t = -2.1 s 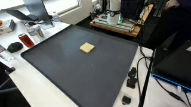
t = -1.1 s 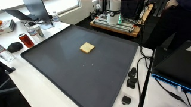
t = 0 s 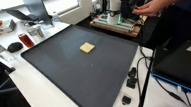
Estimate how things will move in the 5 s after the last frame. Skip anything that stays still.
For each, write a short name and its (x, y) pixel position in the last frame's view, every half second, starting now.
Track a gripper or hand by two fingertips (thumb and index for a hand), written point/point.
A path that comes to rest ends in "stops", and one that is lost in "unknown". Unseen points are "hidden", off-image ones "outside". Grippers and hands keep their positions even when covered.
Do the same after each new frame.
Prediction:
human hand on the right: (137, 8)/(133, 10) (129, 4)/(124, 6) (125, 2)/(121, 4) (123, 0)/(120, 2) (125, 1)/(121, 5) outside outside outside outside outside outside
gripper: (121, 0)/outside (119, 0)/outside outside outside outside outside outside outside outside (90, 17)/(93, 17) (87, 31)/(89, 33)

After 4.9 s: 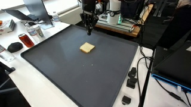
human hand on the left: outside outside outside outside outside (184, 11)/(174, 19) (166, 13)/(157, 20) (155, 8)/(147, 12) outside outside outside
gripper: (88, 30)/(90, 31) (86, 35)/(88, 37) (87, 38)/(89, 40) (90, 40)/(91, 42) (88, 41)/(89, 44) (83, 41)/(85, 43) (77, 39)/(79, 40) (69, 37)/(71, 38) (67, 37)/(68, 37) (70, 37)/(71, 36) (75, 36)/(76, 36)

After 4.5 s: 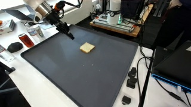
gripper: (70, 36)/(71, 36) (75, 36)/(76, 36) (78, 35)/(79, 35) (79, 35)/(80, 35) (81, 33)/(82, 33) (85, 32)/(87, 32) (88, 32)/(90, 33) (90, 33)/(92, 33) (90, 33)/(92, 34) (89, 35)/(91, 36) (87, 40)/(89, 41)

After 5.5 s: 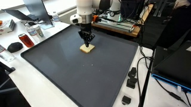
gripper: (86, 43)/(88, 44) (85, 46)/(87, 47) (86, 47)/(88, 48) (86, 47)/(88, 48) (86, 48)/(88, 49) (86, 49)/(88, 49) stops

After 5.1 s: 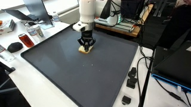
gripper: (86, 50)/(88, 50) (86, 49)/(88, 49) (87, 48)/(89, 48) (87, 45)/(89, 46) (87, 43)/(89, 43) (89, 41)/(91, 42) (90, 42)/(92, 43) (91, 46)/(93, 47) (88, 49)/(90, 50) (84, 49)/(87, 50) (82, 49)/(85, 49)

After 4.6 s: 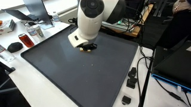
human hand on the left: outside outside (185, 6)/(178, 16) (173, 3)/(167, 8) outside outside outside outside outside outside outside
gripper: (84, 49)/(87, 50) (82, 48)/(84, 49) (78, 47)/(81, 47) (74, 48)/(77, 48) (71, 47)/(73, 46) (73, 42)/(75, 41) (78, 38)/(80, 37) (82, 35)/(84, 35) (84, 32)/(86, 32) (90, 34)/(93, 35) (96, 36)/(98, 37)

